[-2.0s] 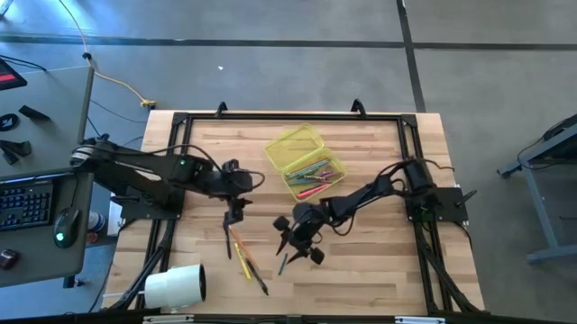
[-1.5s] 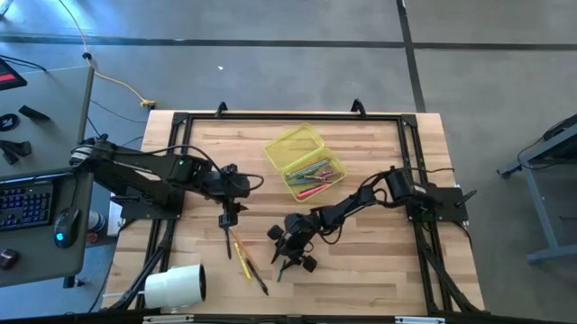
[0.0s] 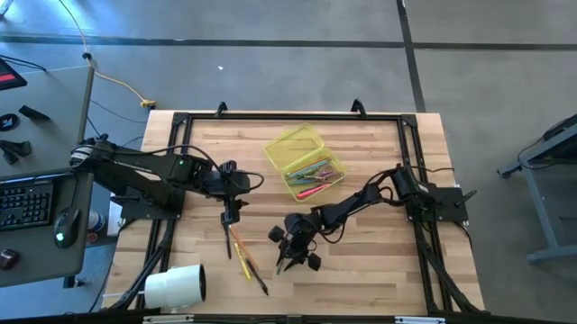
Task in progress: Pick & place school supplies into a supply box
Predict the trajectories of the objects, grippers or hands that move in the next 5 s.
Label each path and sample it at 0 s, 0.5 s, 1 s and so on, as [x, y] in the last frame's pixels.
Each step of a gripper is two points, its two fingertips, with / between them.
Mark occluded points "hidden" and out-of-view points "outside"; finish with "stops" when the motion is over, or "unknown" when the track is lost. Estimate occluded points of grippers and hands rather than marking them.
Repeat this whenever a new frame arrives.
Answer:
short teal pen: [281, 265] [281, 264] [281, 264] [281, 249] [283, 226] hidden hidden [300, 181] stops
orange pencil: [243, 248] [243, 248] [243, 248] [243, 248] [243, 248] [243, 248] [243, 248] [243, 248] [243, 248] [251, 249] [264, 252]
slim black pen: [227, 238] [227, 238] [227, 238] [227, 238] [227, 238] [227, 238] [227, 238] [227, 239] [228, 240] [238, 242] [254, 244]
robot's left gripper: [248, 192]/[248, 204] [248, 191]/[249, 204] [247, 191]/[248, 204] [247, 191]/[247, 204] [241, 192]/[242, 205] [225, 196]/[226, 208] [225, 210]/[226, 222] [222, 216]/[218, 227] [227, 221]/[222, 232] [240, 226]/[237, 237] [274, 224]/[270, 235]
robot's right gripper: [284, 272]/[278, 268] [284, 268]/[279, 264] [285, 266]/[280, 263] [280, 260]/[279, 259] [290, 200]/[289, 199] [298, 182]/[297, 179] [290, 185]/[289, 178] [290, 201]/[288, 195] [289, 203]/[287, 197] [288, 217]/[286, 210] [295, 241]/[291, 235]

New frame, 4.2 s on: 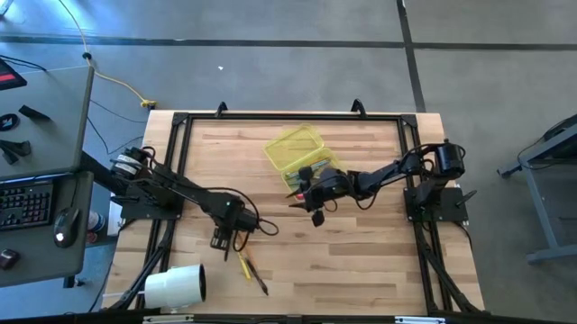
orange pencil: [243, 248] [256, 251] [267, 253] [267, 253] [267, 253] [266, 248] [272, 246] [291, 216] [310, 169] stops
slim black pen: [228, 240] [244, 242] [257, 244] [259, 245] [259, 245] [254, 240] [248, 231] [245, 223] stops
black pen with grip: [257, 276] [254, 278] [252, 279] [252, 279] [252, 279] [240, 268] [226, 251] [218, 237] stops
yellow pen: [243, 261] [245, 263] [246, 265] [246, 265] [246, 265] [236, 260] [220, 241] [208, 218] stops
robot's left gripper: [230, 223]/[227, 234] [259, 227]/[256, 238] [277, 215]/[274, 226] [236, 194]/[233, 206] [236, 178]/[237, 192] [234, 176]/[235, 190] stops
robot's right gripper: [288, 206]/[287, 199] [289, 220]/[286, 214] [292, 240]/[288, 234] [281, 236]/[278, 229] [277, 243]/[273, 238] [283, 237]/[280, 232] [288, 241]/[287, 241] [305, 213]/[305, 213] [325, 169]/[325, 169] [322, 168]/[322, 165] [286, 195]/[285, 189]

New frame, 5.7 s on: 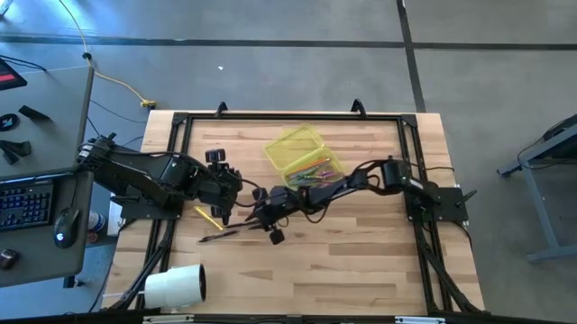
slim black pen: [245, 223] [245, 221] [245, 221] [245, 224] [270, 210] [296, 196] [309, 181] [318, 173] stops
robot's left gripper: [236, 173]/[237, 186] [234, 174]/[235, 188] [234, 174]/[235, 188] [234, 174]/[235, 188] [234, 174]/[236, 188] [234, 178]/[236, 191] [239, 181]/[242, 194] [236, 193]/[239, 205] [233, 209]/[238, 220] [229, 215]/[233, 226] [228, 224]/[230, 236]
robot's right gripper: [249, 229]/[246, 223] [252, 227]/[251, 221] [246, 229]/[244, 222] [254, 225]/[253, 220] [253, 222]/[253, 220] [296, 197]/[295, 196] [316, 184]/[316, 183] [318, 176]/[318, 173] [302, 184]/[302, 181] [295, 195]/[295, 191] [295, 196]/[295, 193]

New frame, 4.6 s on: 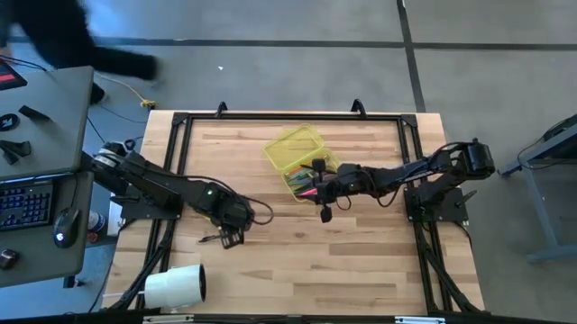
black pen with grip: [218, 237] [218, 237] [218, 237] [219, 234] hidden hidden hidden [306, 173] stops
robot's left gripper: [231, 218]/[234, 230] [228, 222]/[230, 234] [230, 226]/[233, 237] [230, 223]/[232, 232] [248, 221]/[248, 222] [266, 210]/[267, 213] [288, 173]/[290, 177] [315, 154]/[317, 157] [316, 161]/[318, 165] [310, 161]/[315, 170] [271, 161]/[274, 171]
robot's right gripper: [295, 196]/[295, 192] [296, 197]/[295, 193] [296, 197]/[296, 194] [296, 197]/[296, 194] [297, 197]/[296, 194] [298, 205]/[297, 202] [305, 172]/[306, 169] [344, 168]/[346, 164] stops

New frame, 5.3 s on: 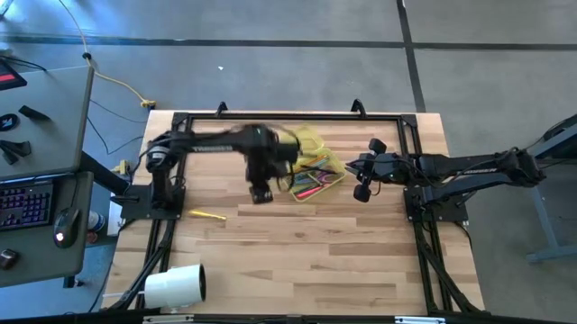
yellow pen: [207, 214] [207, 214] [209, 214] [216, 214] [224, 213] hidden [304, 173] [305, 179] [307, 186] stops
robot's left gripper: [258, 186]/[259, 195] [213, 216]/[213, 223] [208, 210]/[207, 216] [216, 212]/[214, 218] [224, 212]/[224, 214] [271, 211]/[270, 214] [308, 166]/[309, 169] [306, 166]/[307, 170] [302, 145]/[307, 154] [254, 108]/[256, 111] [261, 136]/[262, 137]
robot's right gripper: [345, 168]/[345, 166] [344, 169]/[345, 167] [340, 170]/[340, 169] [339, 170]/[340, 168] [339, 170]/[340, 168] [339, 170]/[340, 168] [341, 174]/[341, 172] [347, 179]/[347, 178] [346, 176]/[346, 175] [348, 177]/[348, 176] [344, 189]/[344, 188]

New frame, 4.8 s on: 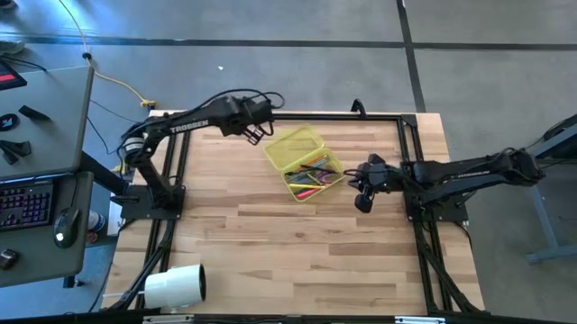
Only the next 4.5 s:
short teal pen: [300, 181] [300, 181] [300, 181] [303, 181] [310, 182] [312, 183] [302, 195] stops
orange pencil: [307, 166] [307, 166] [308, 166] [310, 166] [316, 167] [317, 170] [309, 183] stops
slim black pen: [319, 169] [319, 169] [319, 169] [322, 170] [329, 175] [331, 184] [324, 193] stops
black pen with grip: [304, 171] [304, 171] [304, 171] [308, 174] [317, 184] [322, 186] [314, 198] stops
yellow pen: [307, 186] [307, 186] [307, 186] [309, 187] [318, 189] [321, 191] [314, 202] stops
yellow plastic supply box: [305, 162] [305, 162] [305, 162] [308, 164] [314, 167] [315, 171] [305, 178] stops
robot's left gripper: [236, 120]/[236, 120] [269, 123]/[270, 123] [269, 136]/[271, 136] [272, 141]/[273, 142] [287, 147]/[288, 147] [288, 143]/[290, 144] [281, 143]/[282, 145] [279, 138]/[281, 140] [283, 144]/[287, 149] [284, 148]/[286, 150]
robot's right gripper: [348, 183]/[349, 182] [341, 191]/[341, 191] [341, 193]/[341, 193] [332, 196]/[332, 196] [328, 196]/[328, 196] [329, 209]/[329, 209] [335, 216]/[335, 216] stops

